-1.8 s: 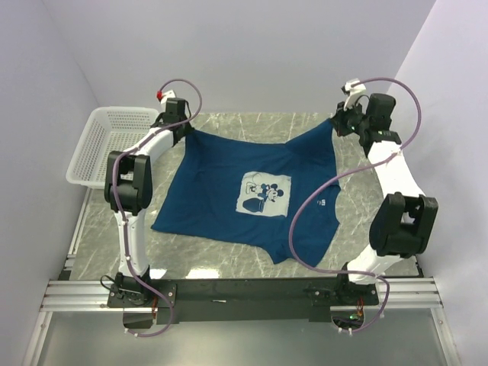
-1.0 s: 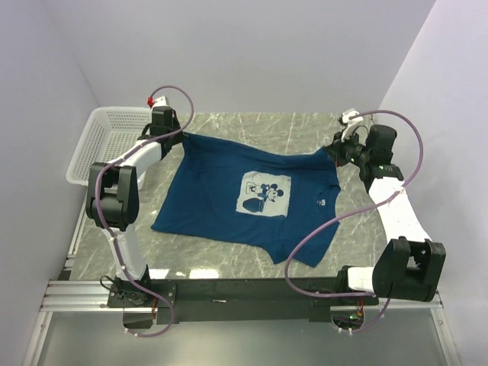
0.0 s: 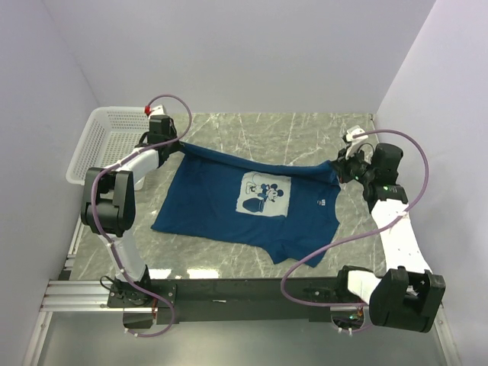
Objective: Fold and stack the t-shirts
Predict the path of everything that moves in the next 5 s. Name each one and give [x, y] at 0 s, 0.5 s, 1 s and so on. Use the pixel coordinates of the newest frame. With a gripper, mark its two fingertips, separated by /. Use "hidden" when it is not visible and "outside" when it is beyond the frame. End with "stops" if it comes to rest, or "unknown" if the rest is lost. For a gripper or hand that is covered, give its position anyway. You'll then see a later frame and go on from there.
robot's left gripper: [177, 143]/[177, 143] [177, 148]/[177, 148] [176, 150]/[176, 150] [176, 151]/[176, 151] [173, 155]/[178, 153] [167, 143]/[179, 138] [157, 134]/[171, 129] [156, 140]/[170, 135] [155, 146]/[169, 140] [157, 163]/[171, 158] [154, 183]/[169, 179]
robot's right gripper: [330, 163]/[330, 163] [330, 169]/[330, 169] [330, 171]/[330, 171] [330, 172]/[330, 172] [329, 174]/[329, 174] [328, 180]/[328, 180] [326, 189]/[326, 189] [325, 195]/[325, 195] [318, 230]/[328, 209] [309, 205]/[322, 195] [303, 198]/[314, 194]

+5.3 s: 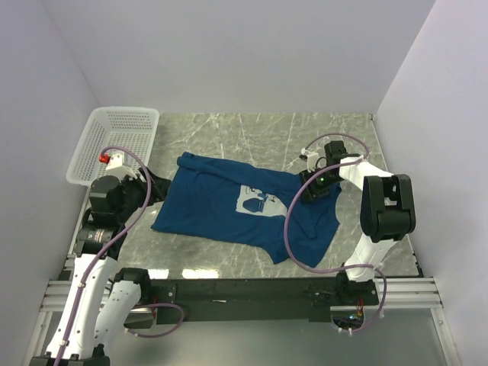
robot's left gripper: [154, 185]/[169, 181] [154, 186]/[169, 182] [155, 186]/[170, 182] [178, 193]/[187, 187] [185, 200]/[193, 195] [183, 202]/[192, 197] [183, 203]/[192, 198] [183, 203]/[192, 198] [184, 201]/[194, 195] [187, 186]/[196, 180] [187, 186]/[196, 180]
robot's right gripper: [301, 202]/[307, 199] [302, 199]/[302, 199] [279, 228]/[285, 215] [294, 219]/[302, 208] [273, 226]/[280, 213] [273, 223]/[278, 215] [275, 216]/[277, 213] [264, 221]/[265, 220] [279, 206]/[289, 195] [332, 186]/[342, 188] [330, 182]/[336, 184]

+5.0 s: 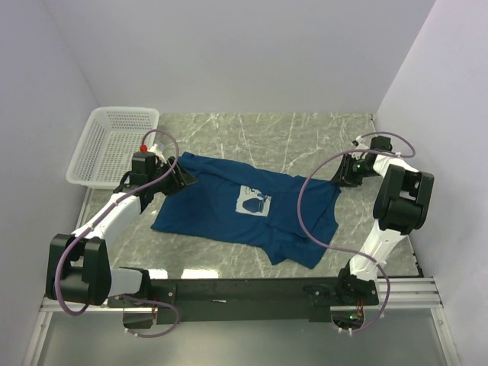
blue t-shirt with white print: [249, 207] [252, 207] [263, 204] [270, 202] stops
robot's left gripper: [187, 186]/[196, 180] [186, 186]/[195, 180] [188, 173]/[197, 168] [200, 159]/[208, 155] [194, 158]/[204, 153] [199, 161]/[205, 160] [197, 167]/[201, 167] [190, 171]/[198, 169] [192, 148]/[202, 144] [200, 158]/[207, 155] [202, 157]/[202, 157]
robot's right gripper: [330, 182]/[336, 184] [339, 186]/[339, 186] [346, 180]/[346, 180] [354, 172]/[354, 172] [353, 172]/[353, 172] [352, 173]/[352, 173] [352, 174]/[352, 174] [354, 168]/[354, 168] stops

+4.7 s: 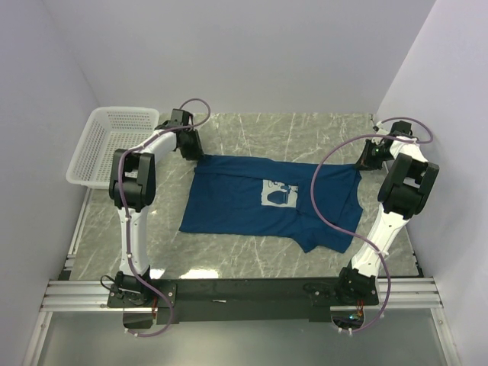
blue t-shirt with white print: [273, 200] [272, 199] [274, 195] [275, 194] [275, 194] [275, 194] [274, 192] stops
robot's left gripper: [202, 159]/[206, 157] [198, 155]/[198, 155] [195, 153]/[197, 153] [182, 130]/[191, 125] [143, 172]/[165, 165] [170, 210]/[185, 201] [172, 213]/[186, 203] stops
robot's right gripper: [354, 168]/[354, 168] [354, 168]/[354, 168] [355, 163]/[355, 163] [350, 156]/[367, 159] [317, 248]/[319, 225] [322, 242]/[325, 231] [325, 234]/[325, 234] [319, 198]/[333, 189] [309, 213]/[317, 198] [305, 219]/[311, 209] [307, 201]/[307, 201]

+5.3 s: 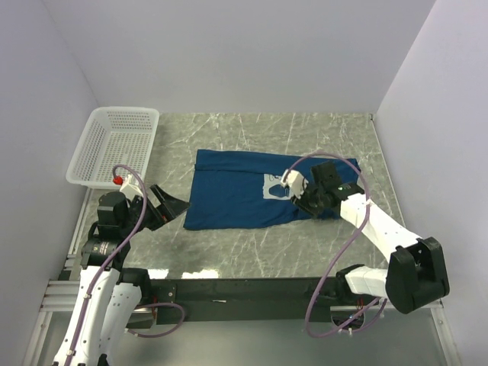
robot's right gripper: [303, 213]/[307, 203] [303, 219]/[309, 207] [305, 208]/[305, 208] [296, 221]/[305, 211] [302, 209]/[302, 209] [301, 191]/[308, 181] [301, 200]/[309, 186] [322, 251]/[322, 231] [319, 236]/[314, 221] [317, 225]/[314, 217] [317, 222]/[317, 222]

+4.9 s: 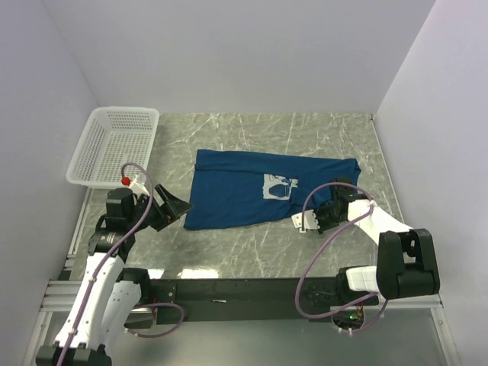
robot's left gripper: [179, 216]/[191, 206] [183, 230]/[197, 217] [186, 224]/[187, 223] [186, 216]/[186, 216] [185, 220]/[185, 220] [184, 221]/[184, 221] [180, 219]/[180, 219] [182, 220]/[182, 220] [184, 212]/[184, 212] [186, 201]/[186, 201] [188, 189]/[188, 189]
robot's right gripper: [316, 221]/[316, 221] [318, 220]/[318, 220] [323, 223]/[323, 223] [333, 219]/[333, 219] [334, 220]/[334, 220] [343, 209]/[343, 209] [347, 206]/[347, 206] [350, 198]/[350, 198] [352, 185]/[352, 185] [355, 174]/[355, 174] [356, 167]/[356, 167]

